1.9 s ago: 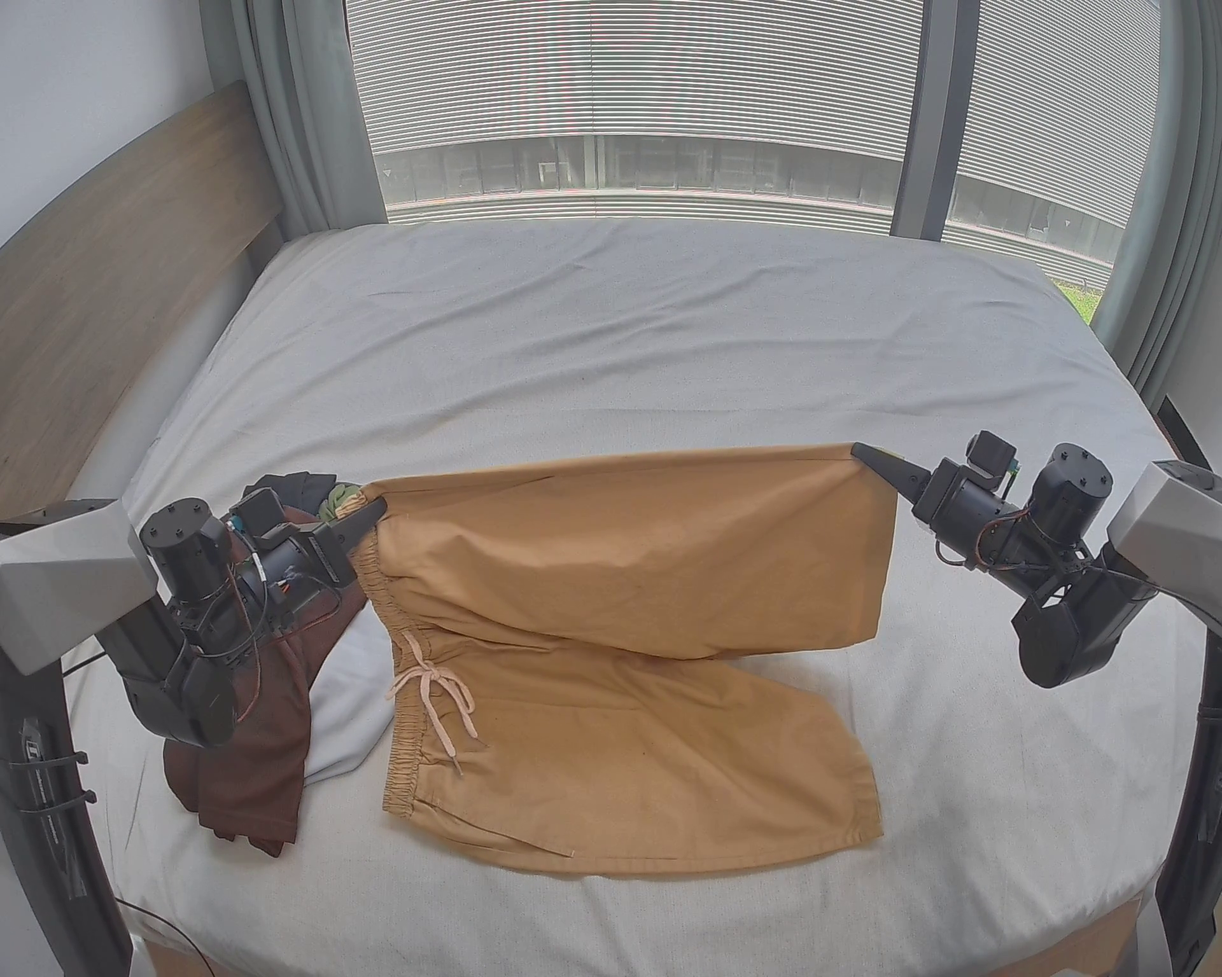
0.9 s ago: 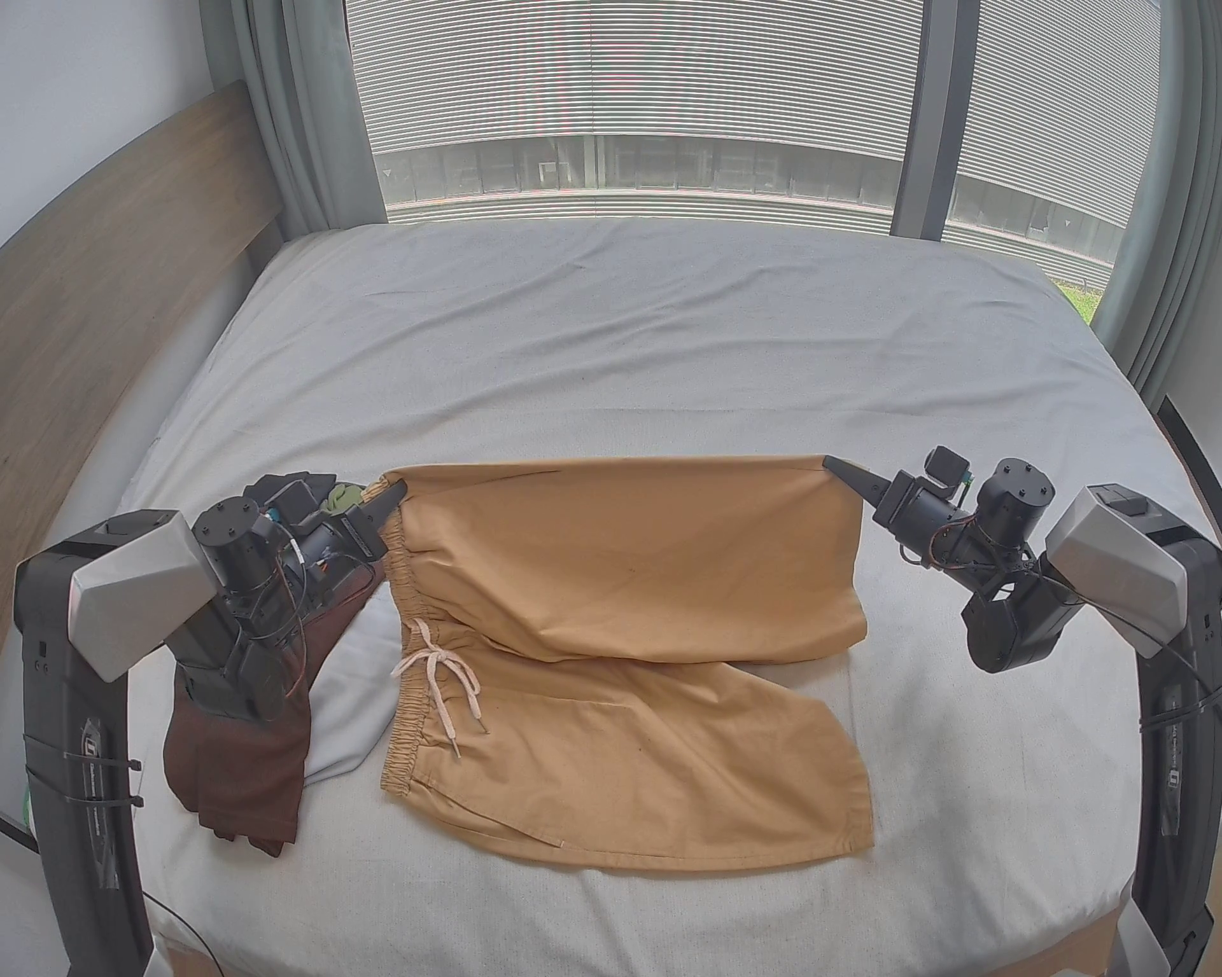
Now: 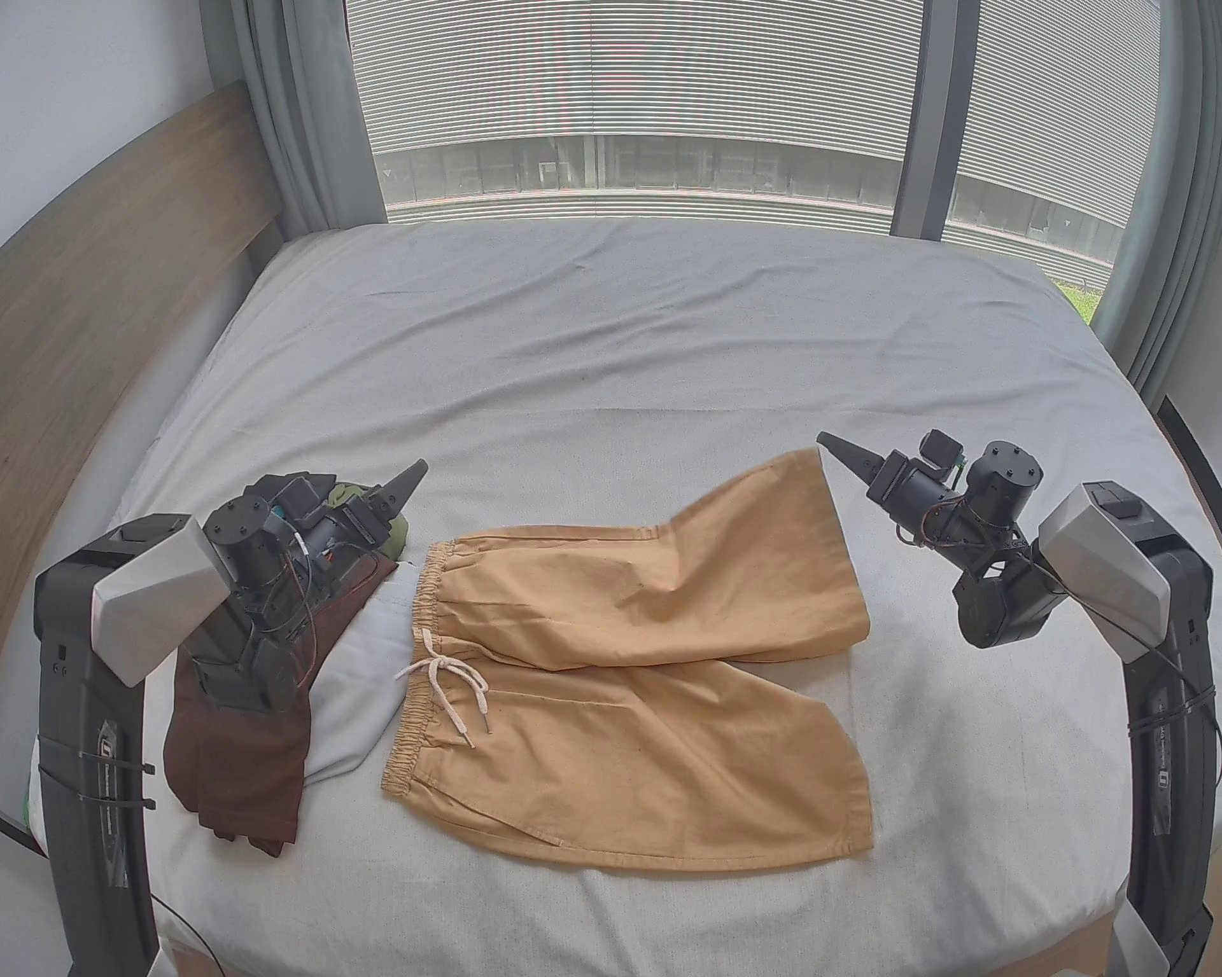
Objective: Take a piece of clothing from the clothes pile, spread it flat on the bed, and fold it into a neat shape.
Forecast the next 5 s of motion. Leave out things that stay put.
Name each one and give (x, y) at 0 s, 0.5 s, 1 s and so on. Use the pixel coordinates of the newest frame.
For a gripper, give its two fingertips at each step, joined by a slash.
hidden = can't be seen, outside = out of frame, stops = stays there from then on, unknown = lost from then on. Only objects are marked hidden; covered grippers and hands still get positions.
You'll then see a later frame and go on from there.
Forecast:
robot's left gripper: (379, 487)/(420, 466) (382, 504)/(425, 480) (370, 575)/(420, 560) (366, 609)/(416, 598) (375, 651)/(428, 655) stops
robot's right gripper: (824, 433)/(836, 443) (824, 468)/(851, 489) (842, 566)/(878, 577) (822, 704)/(864, 711) (810, 758)/(856, 761) (783, 736)/(827, 734) (764, 692)/(807, 697) (774, 673)/(813, 691) (743, 708)/(784, 719) (702, 758)/(746, 759) (735, 734)/(779, 737)

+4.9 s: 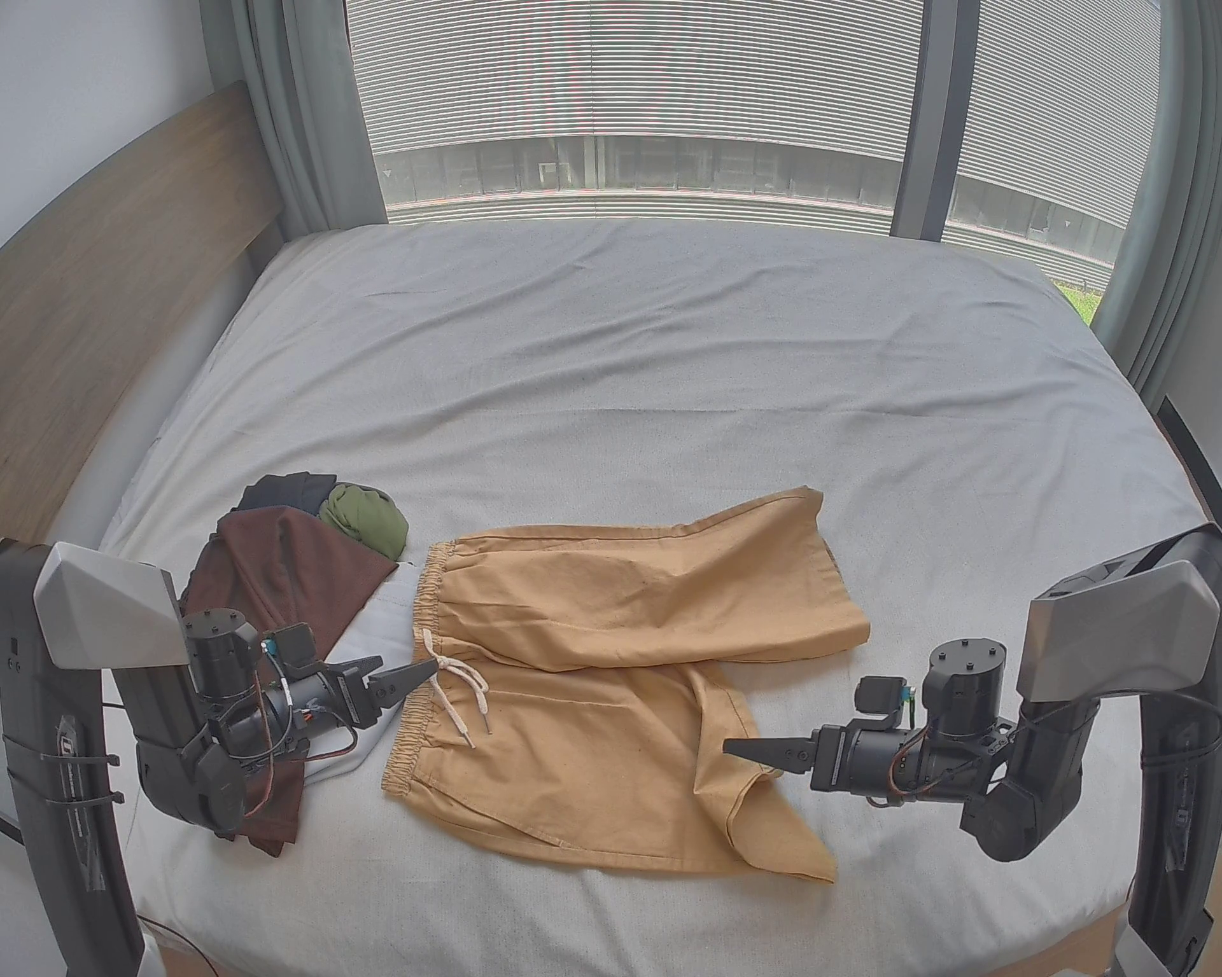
robot's right gripper: (726, 740)/(770, 744) (763, 743)/(808, 754) (743, 741)/(793, 758) (753, 750)/(785, 762) (771, 756)/(773, 757) (759, 759)/(803, 776) (734, 752)/(793, 781) (743, 756)/(781, 776) (765, 771)/(767, 772) (764, 774)/(767, 775) (782, 752)/(784, 753)

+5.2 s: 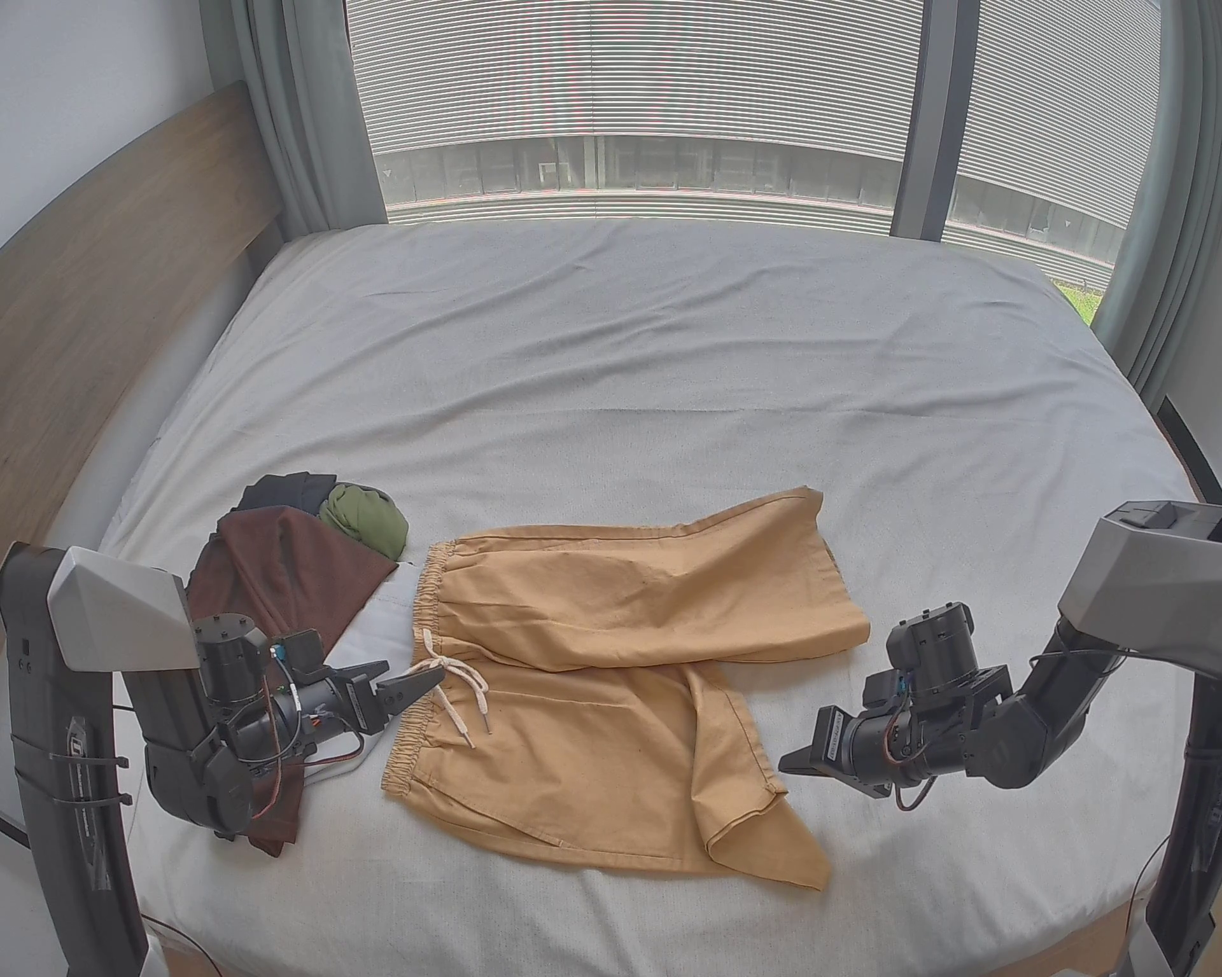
robot's right gripper: (782, 757)/(785, 759) (747, 772)/(818, 800) (734, 758)/(793, 778) (764, 773)/(767, 774) (797, 749)/(800, 750) (848, 696)/(852, 697) (787, 733)/(835, 741) (731, 761)/(812, 772) (735, 771)/(794, 780) (768, 769)/(772, 770) (809, 720)/(813, 721)

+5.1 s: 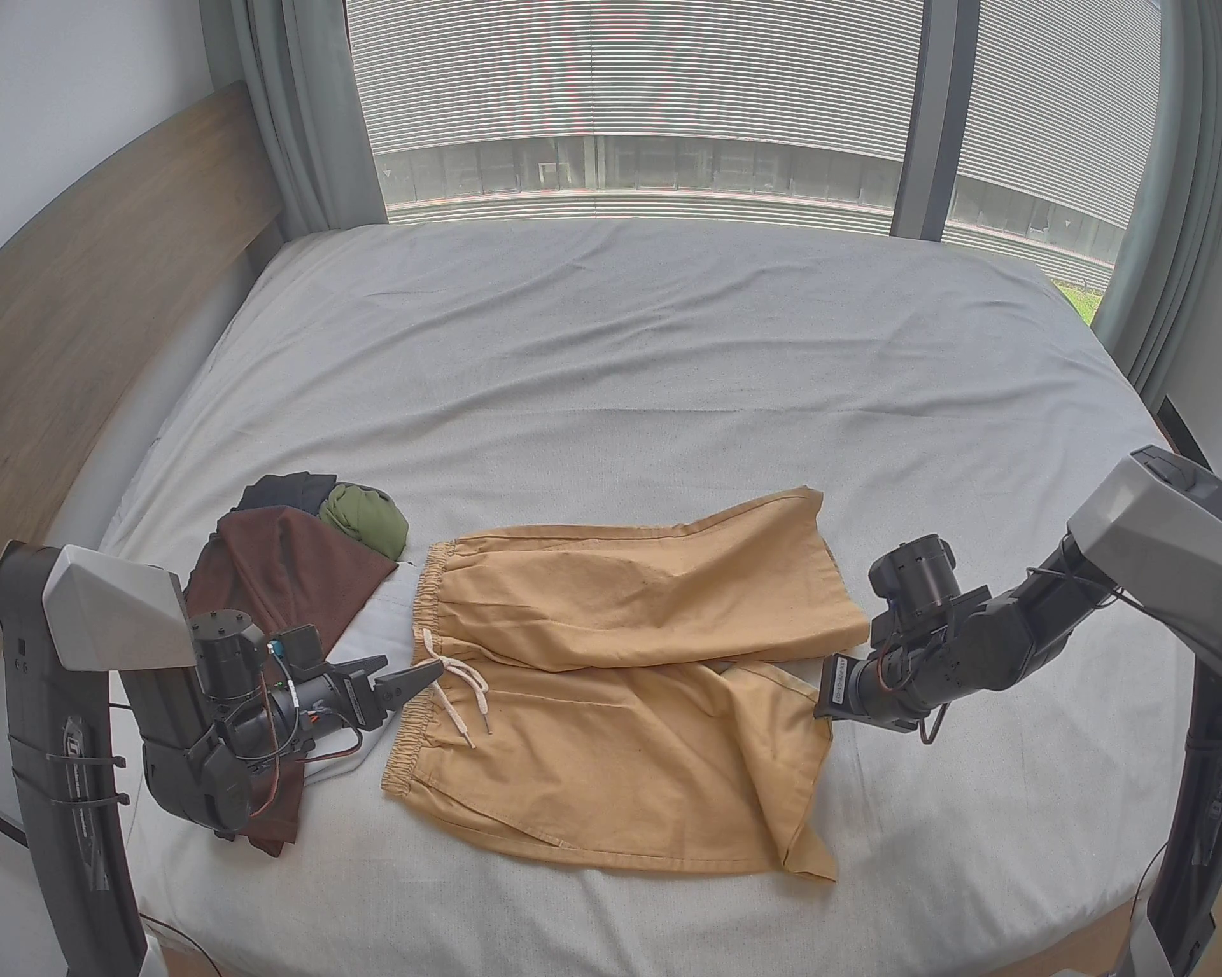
robot's left gripper: (385, 657)/(438, 664) (386, 658)/(439, 665) (386, 661)/(440, 668) (387, 675)/(440, 682) (384, 705)/(436, 707) (386, 775)/(438, 764) (387, 772)/(435, 762) (408, 770)/(411, 769) stops
robot's right gripper: (816, 708)/(821, 709) (844, 662)/(848, 663) (864, 648)/(868, 649) (833, 618)/(902, 636) (844, 654)/(911, 670) (843, 663)/(908, 678) (839, 672)/(904, 687) (839, 677)/(905, 692) (829, 725)/(894, 736) (813, 792)/(880, 803) (806, 820)/(875, 831)

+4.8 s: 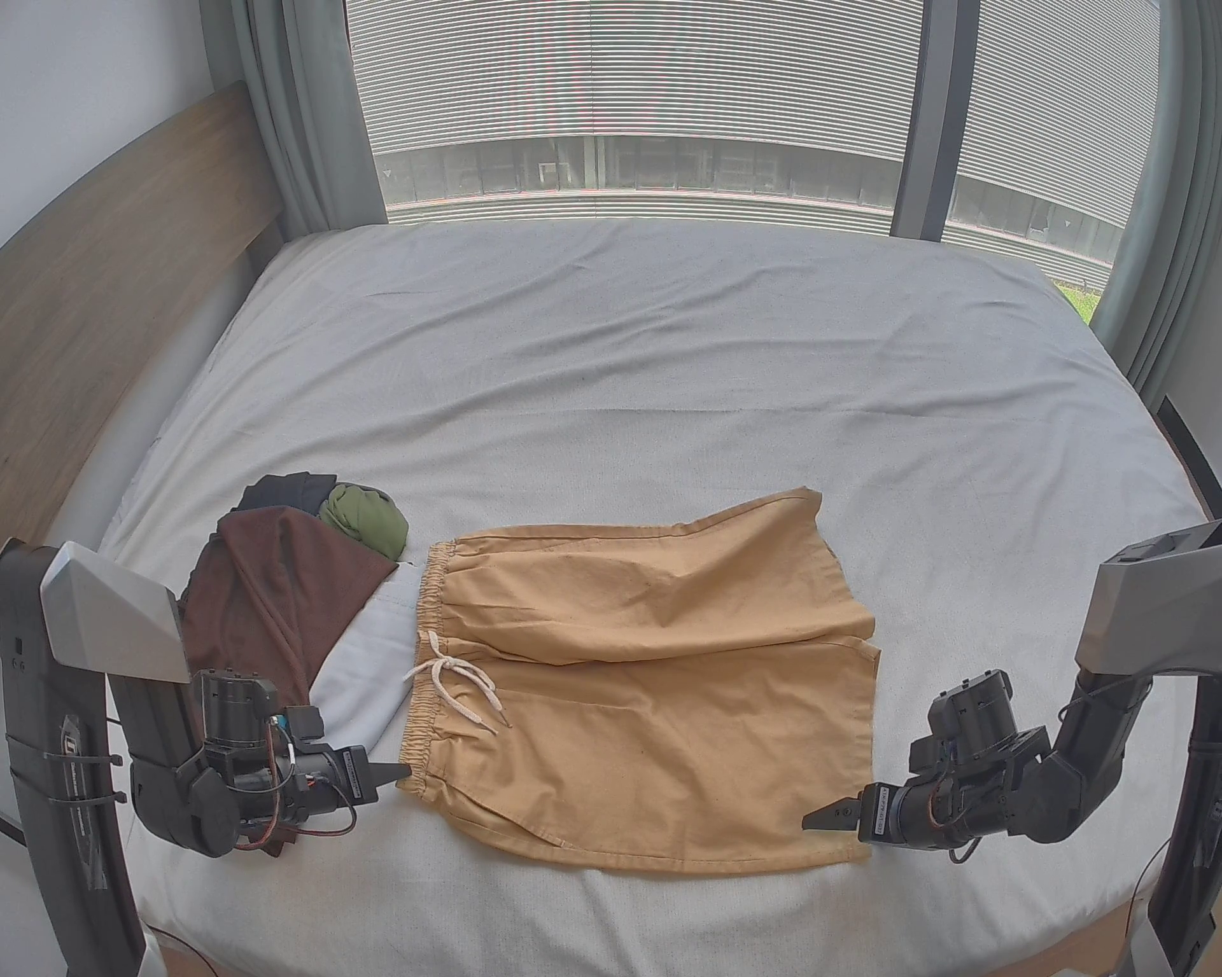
tan drawstring shorts: (645, 685) (645, 685) (645, 687) (648, 695) (650, 702) (653, 710) (653, 696) (653, 668) (653, 638) (653, 613) (656, 594)
robot's left gripper: (405, 768)/(408, 767) (405, 768)/(408, 767) (405, 774)/(408, 774) (405, 807)/(408, 807) (398, 821)/(401, 821) (397, 818)/(401, 818) (404, 752)/(407, 752) (415, 718)/(417, 717) (410, 683)/(413, 682) (397, 622)/(399, 619) (398, 598)/(401, 596)
robot's right gripper: (806, 816)/(875, 827) (832, 824)/(853, 827) (845, 828)/(849, 829) (880, 835)/(884, 835) (890, 839)/(894, 839) (893, 843)/(896, 842) (888, 784)/(891, 784) (884, 662)/(887, 662) (886, 585)/(889, 586) (881, 518)/(884, 520) (872, 448)/(875, 449)

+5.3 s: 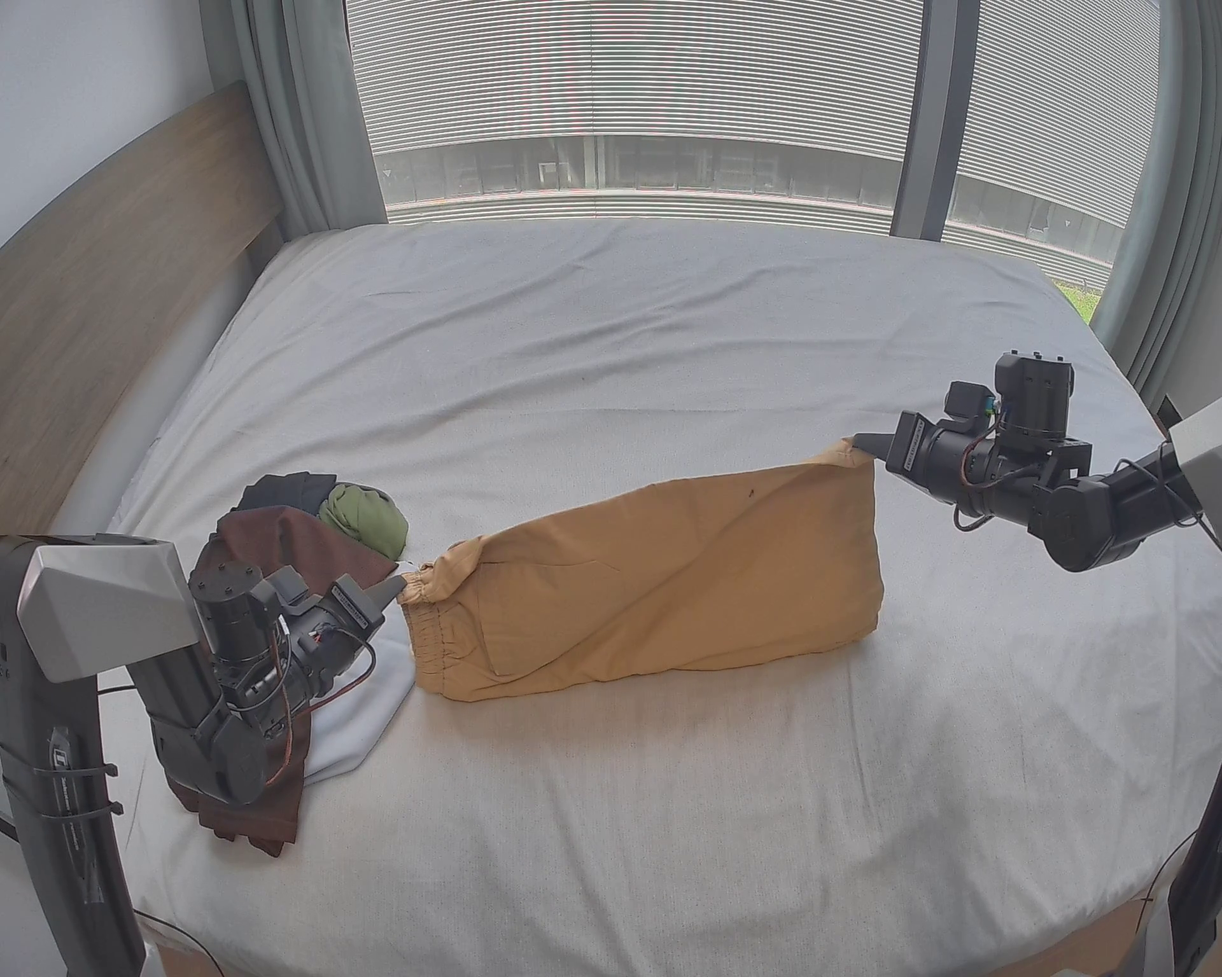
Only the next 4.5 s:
robot's left gripper: (398, 583)/(401, 580) (399, 570)/(402, 567) (408, 566)/(410, 563) (405, 565)/(408, 562) (398, 574)/(417, 549) (378, 573)/(413, 521) (387, 582)/(424, 530) (382, 591)/(427, 549) (377, 599)/(420, 558) (376, 602)/(419, 561)
robot's right gripper: (858, 436)/(861, 437) (842, 438)/(845, 439) (833, 440)/(836, 441) (817, 441)/(820, 442) (814, 429)/(829, 437) (801, 437)/(852, 463) (831, 491)/(881, 519) (846, 519)/(890, 552) (847, 564)/(893, 598) (832, 601)/(879, 634)

